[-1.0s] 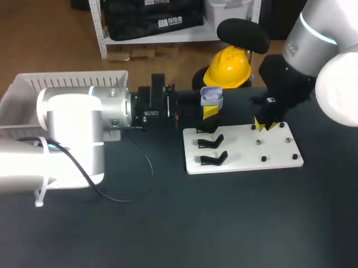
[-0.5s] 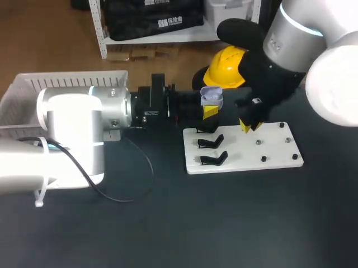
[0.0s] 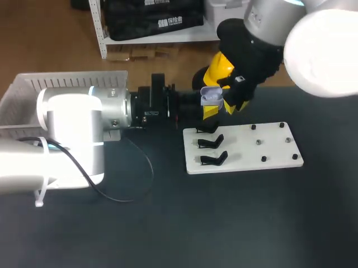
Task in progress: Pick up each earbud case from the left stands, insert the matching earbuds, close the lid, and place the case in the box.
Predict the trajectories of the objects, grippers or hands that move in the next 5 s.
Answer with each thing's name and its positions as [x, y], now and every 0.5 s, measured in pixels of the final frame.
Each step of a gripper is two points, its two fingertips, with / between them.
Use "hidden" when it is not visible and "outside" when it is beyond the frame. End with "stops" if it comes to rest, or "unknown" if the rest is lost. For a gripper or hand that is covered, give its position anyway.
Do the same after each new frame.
lavender earbud: [235, 112] [220, 99] [213, 95] [211, 97] [211, 98] [211, 98] [212, 99] [213, 100] [215, 98] stops
robot's right gripper: [230, 108]/[235, 106] [214, 93]/[219, 91] [208, 94]/[214, 92] [207, 97]/[213, 95] [209, 97]/[214, 95] [208, 98]/[214, 96] [209, 98]/[214, 95] [209, 100]/[214, 98] [207, 98]/[216, 95] [205, 80]/[216, 76] [211, 84]/[223, 80]

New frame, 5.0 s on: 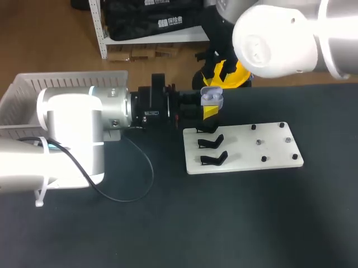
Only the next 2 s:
lavender earbud case: [212, 99] [212, 101] [167, 92] [121, 83] [76, 74]
robot's left gripper: [216, 101]/[217, 108] [216, 101]/[217, 108] [207, 92]/[208, 99] [139, 69]/[142, 76] [76, 76]/[80, 81]
robot's right gripper: [211, 84]/[223, 80] [213, 90]/[226, 87] [228, 74]/[254, 71] [243, 89]/[279, 86] [232, 87]/[267, 82]

